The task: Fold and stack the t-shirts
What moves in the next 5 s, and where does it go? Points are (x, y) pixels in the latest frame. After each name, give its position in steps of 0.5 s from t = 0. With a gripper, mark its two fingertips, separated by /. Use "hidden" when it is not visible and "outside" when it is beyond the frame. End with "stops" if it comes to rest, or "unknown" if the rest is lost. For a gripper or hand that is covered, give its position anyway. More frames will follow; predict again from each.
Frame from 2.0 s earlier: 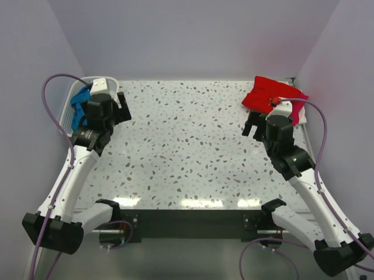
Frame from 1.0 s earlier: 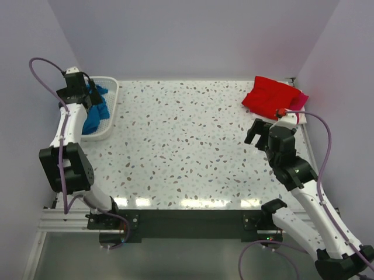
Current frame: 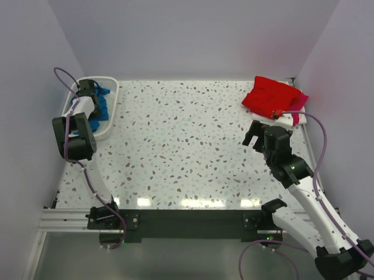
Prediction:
blue t-shirt: (90, 110) (109, 91) (163, 61) (183, 140) (183, 155) (183, 155) (183, 155) (181, 153) (191, 149) (205, 147) (208, 146)
robot's left gripper: (91, 118)/(92, 118) (94, 72)/(96, 71) (136, 50)/(137, 51) (138, 120)/(154, 119) (129, 141)/(147, 139) (136, 156)/(153, 156) (143, 159)/(160, 158) (143, 159)/(160, 158) (148, 147)/(166, 149) (175, 167)/(191, 177) (181, 178)/(193, 188)
robot's right gripper: (247, 133)/(268, 139) (238, 133)/(259, 138) (235, 127)/(255, 131) (227, 135)/(246, 137) (203, 163)/(220, 159) (207, 173)/(221, 171) (207, 177)/(216, 176) (211, 172)/(211, 172) (242, 118)/(242, 118) (254, 117)/(254, 117) (253, 119)/(253, 119)

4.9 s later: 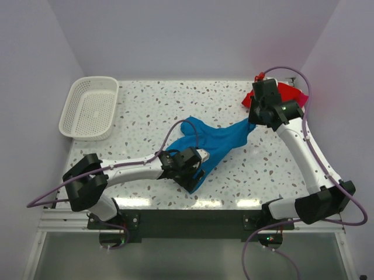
blue t-shirt: (207, 146) (208, 146) (210, 135) (216, 149) (215, 152) (215, 153) (215, 153) (215, 153) (215, 153) (215, 152) (211, 138)
robot's left gripper: (181, 178)/(194, 188) (186, 181)/(188, 182) (176, 154)/(177, 155) (153, 122)/(169, 132) (161, 174)/(176, 184) (160, 182)/(171, 187) (163, 185)/(170, 188) (166, 186)/(170, 188) (165, 189)/(168, 191) (167, 188)/(167, 188) (149, 119)/(149, 119)
robot's right gripper: (254, 119)/(254, 119) (252, 121)/(252, 121) (260, 105)/(260, 105) (270, 120)/(270, 120) (257, 132)/(257, 132) (254, 132)/(254, 132) (255, 134)/(255, 134) (256, 135)/(256, 135) (257, 136)/(257, 136) (257, 137)/(257, 137) (274, 109)/(274, 109)

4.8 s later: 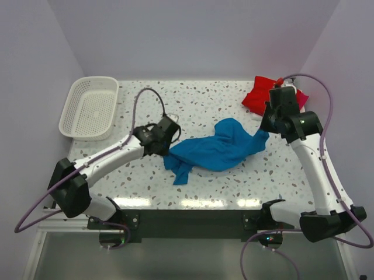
blue t-shirt: (216, 149) (199, 116) (222, 113) (205, 115) (200, 96) (217, 89) (216, 129) (204, 143) (200, 143) stops
robot's left gripper: (162, 151)/(162, 151) (118, 79)/(118, 79) (92, 63)/(92, 63) (126, 70)/(126, 70) (113, 52)/(113, 52) (80, 48)/(80, 48) (91, 54)/(91, 54) (113, 86)/(132, 86) (124, 90)/(145, 90) (141, 130)/(159, 128) (142, 137)/(159, 135)
robot's right gripper: (266, 125)/(266, 125) (294, 80)/(294, 80) (349, 78)/(349, 78) (284, 71)/(284, 71) (277, 42)/(277, 42) (337, 49)/(337, 49) (361, 56)/(361, 56) (245, 49)/(252, 51) (236, 82)/(256, 86) (233, 124)/(251, 127) (229, 136)/(247, 139)

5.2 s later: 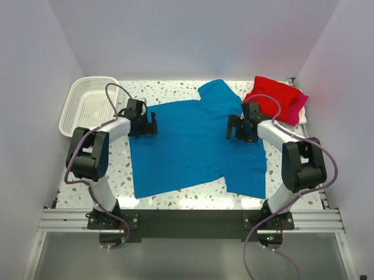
blue t-shirt: (197, 142) (190, 137) (189, 131) (189, 131) (189, 131) (189, 128) (189, 125) stops
robot's left gripper: (139, 134)/(156, 132) (134, 124)/(151, 123) (135, 115)/(152, 114) (135, 119)/(153, 119) (137, 144)/(154, 143) (138, 138)/(155, 137) (140, 129)/(157, 128) (121, 149)/(140, 144) (116, 160)/(130, 154) (121, 158)/(126, 156) (124, 156)/(124, 156)
robot's right gripper: (227, 138)/(245, 140) (221, 137)/(238, 139) (218, 128)/(235, 130) (218, 122)/(236, 123) (213, 141)/(230, 142) (213, 143)/(231, 143) (213, 136)/(231, 136) (214, 128)/(232, 128) (219, 142)/(237, 143) (221, 147)/(240, 148) (227, 164)/(246, 167)

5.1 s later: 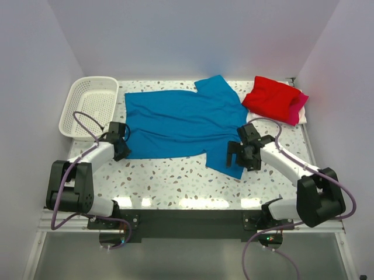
blue t-shirt: (189, 125) (189, 125) (189, 125) (189, 125) (189, 127) (192, 131) (192, 134) (192, 129) (192, 122) stops
robot's left gripper: (124, 156)/(124, 156) (125, 157)/(125, 157) (124, 158)/(124, 158) (124, 158)/(124, 158) (123, 160)/(123, 160) (124, 161)/(124, 161) (123, 164)/(123, 164) (126, 146)/(126, 146) (126, 138)/(126, 138) (125, 136)/(125, 136) (124, 135)/(124, 135)
robot's right gripper: (228, 166)/(247, 170) (232, 176)/(246, 179) (232, 174)/(242, 177) (235, 174)/(235, 174) (242, 171)/(242, 171) (251, 180)/(251, 180) (252, 177)/(252, 177) (240, 145)/(240, 145) (234, 119)/(234, 119) (232, 115)/(232, 115) (234, 117)/(234, 117)

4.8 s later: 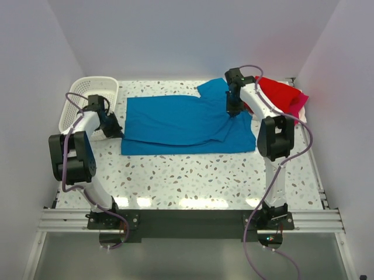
robot's left gripper: (124, 136)/(124, 136) (124, 134)/(124, 134) (124, 131)/(124, 131) (125, 128)/(125, 128) (122, 123)/(131, 117) (127, 112)/(142, 105) (156, 134)/(172, 133) (156, 143)/(172, 142) (155, 144)/(171, 143) (154, 146)/(170, 146) (150, 150)/(167, 150)
robot's right gripper: (233, 116)/(233, 116) (238, 116)/(238, 116) (241, 116)/(241, 116) (244, 113)/(244, 113) (241, 109)/(247, 110) (233, 109)/(247, 112) (220, 130)/(231, 132) (219, 134)/(228, 136) (222, 131)/(224, 131) (215, 116)/(220, 117) (212, 112)/(225, 114)

